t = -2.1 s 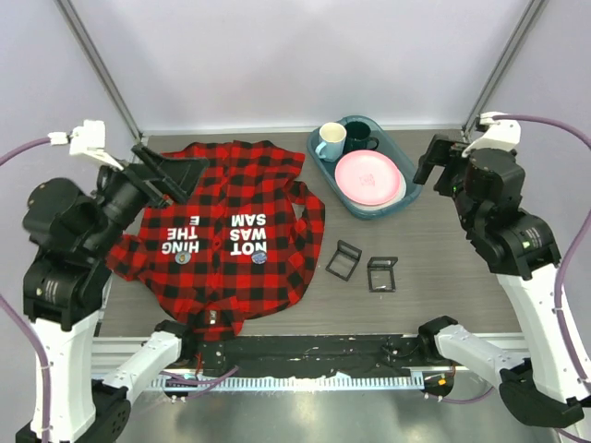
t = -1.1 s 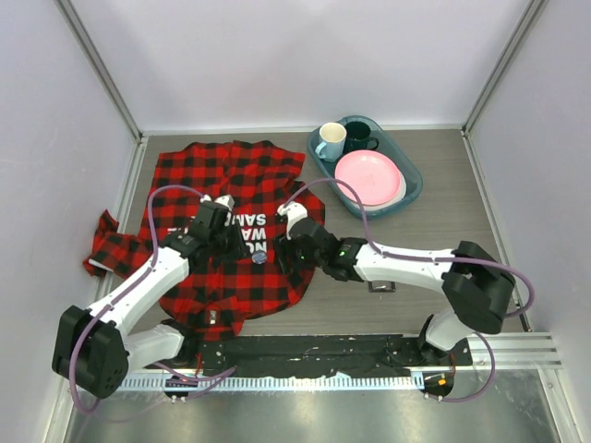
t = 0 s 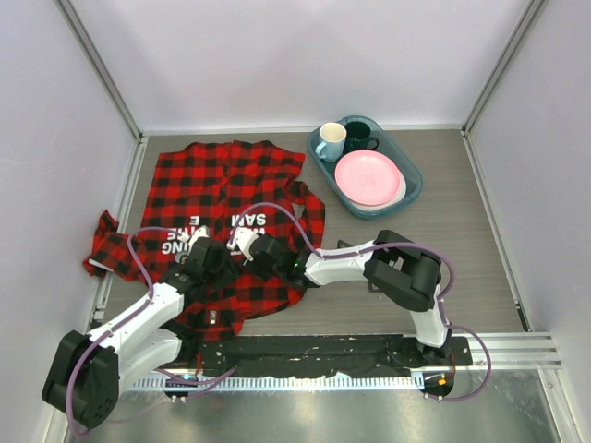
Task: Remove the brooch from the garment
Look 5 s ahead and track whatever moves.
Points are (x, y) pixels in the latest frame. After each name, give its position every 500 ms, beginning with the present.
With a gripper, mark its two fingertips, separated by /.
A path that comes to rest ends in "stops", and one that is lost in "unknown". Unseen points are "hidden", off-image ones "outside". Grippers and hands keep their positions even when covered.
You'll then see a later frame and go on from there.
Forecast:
robot's left gripper: (231, 276)/(241, 270) (230, 277)/(240, 272) (234, 272)/(243, 266) (241, 259)/(251, 254) (245, 252)/(256, 246) (238, 253)/(251, 245) (233, 264)/(246, 255) (236, 259)/(250, 250) (247, 244)/(258, 237) (256, 240)/(265, 234) (269, 237)/(277, 232)
robot's right gripper: (257, 265)/(266, 250) (260, 255)/(266, 246) (263, 248)/(264, 248) (268, 246)/(268, 246) (276, 242)/(276, 241) (261, 253)/(272, 241) (263, 247)/(271, 239) (263, 239)/(264, 238) (270, 236)/(271, 235) (282, 236)/(283, 235) (281, 237)/(282, 237)

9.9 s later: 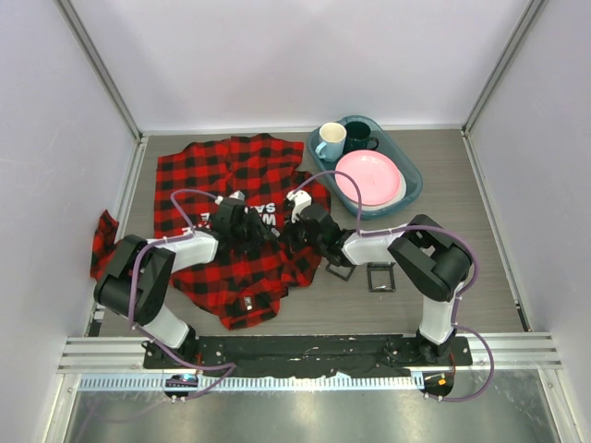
robot's left gripper: (266, 242)/(275, 236) (268, 241)/(274, 237) (265, 243)/(272, 238) (256, 232)/(264, 227) (259, 248)/(268, 242) (260, 247)/(269, 242) (259, 245)/(269, 241) (262, 240)/(271, 236) (262, 241)/(272, 236) (261, 239)/(270, 233) (258, 238)/(267, 232)

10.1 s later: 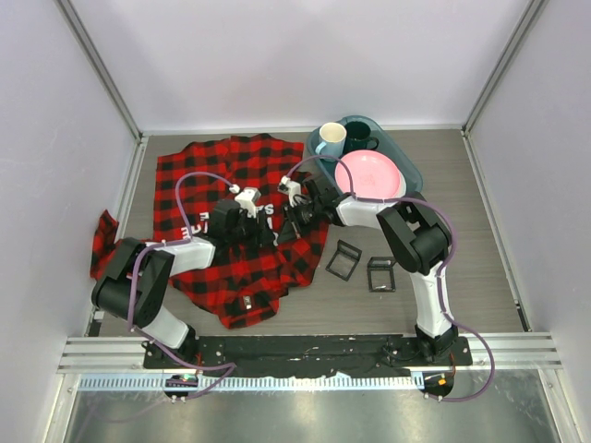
round blue brooch with white back: (276, 238) (276, 238) (276, 238) (276, 237) (276, 235) (274, 234) (271, 235) hidden hidden hidden (292, 281)
robot's left gripper: (263, 233)/(275, 236) (265, 234)/(276, 236) (262, 235)/(276, 237) (264, 235)/(275, 236) (267, 235)/(273, 235) (265, 234)/(272, 234) (254, 242)/(267, 239) (255, 255)/(266, 250) (254, 258)/(266, 252) (252, 241)/(265, 242) (264, 263)/(271, 265)
robot's right gripper: (279, 242)/(279, 242) (280, 241)/(280, 241) (280, 241)/(280, 241) (279, 241)/(280, 241) (279, 239)/(280, 239) (278, 238)/(278, 238) (276, 240)/(277, 240) (279, 240)/(279, 240) (299, 229)/(299, 229) (295, 226)/(295, 226) (300, 281)/(300, 281)

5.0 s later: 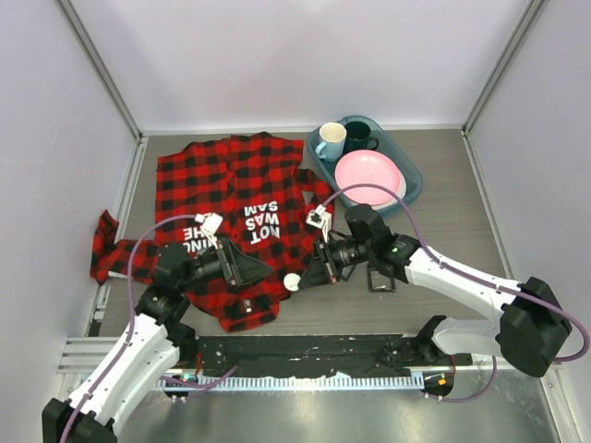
round blue brooch with white back: (292, 281) (290, 289) (289, 289) (288, 287) (283, 272) (277, 260) (277, 258) (277, 257) (276, 258) (274, 260) (273, 262)
robot's left gripper: (267, 265)/(273, 268) (281, 277)/(284, 279) (285, 281)/(286, 283) (286, 282)/(286, 283) (279, 266)/(279, 266) (273, 255)/(273, 256) (273, 253)/(273, 253) (274, 254)/(274, 254) (272, 255)/(272, 255) (270, 258)/(270, 258) (268, 259)/(268, 259)
robot's right gripper: (300, 284)/(300, 284) (298, 290)/(298, 290) (297, 290)/(297, 290) (296, 289)/(296, 289) (292, 281)/(297, 274) (281, 268)/(284, 262) (278, 260)/(280, 257) (277, 260)/(278, 257) (276, 257)/(277, 257) (274, 260)/(275, 260) (281, 265)/(284, 264)

